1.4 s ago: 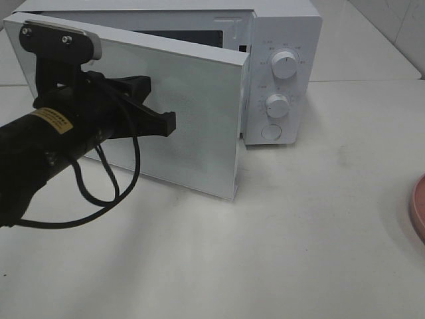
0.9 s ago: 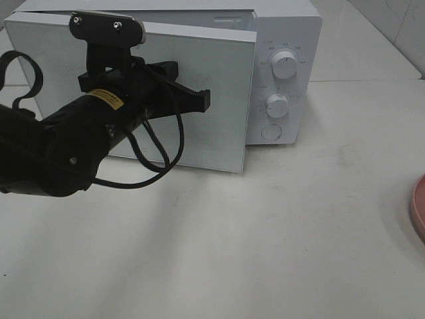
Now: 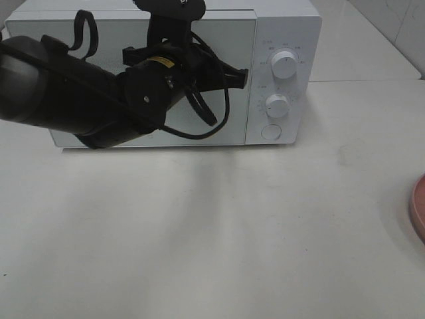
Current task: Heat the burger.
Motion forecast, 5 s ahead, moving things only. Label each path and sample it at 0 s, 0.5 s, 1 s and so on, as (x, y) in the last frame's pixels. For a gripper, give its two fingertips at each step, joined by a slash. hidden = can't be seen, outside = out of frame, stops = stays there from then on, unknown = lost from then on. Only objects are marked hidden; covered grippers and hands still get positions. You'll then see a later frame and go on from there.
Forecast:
black robot gripper: (245, 78)/(208, 53) (245, 83)/(208, 58) (246, 115)/(211, 86) (196, 178)/(181, 142) (121, 211)/(120, 170) (15, 176)/(9, 152) outside outside outside outside outside

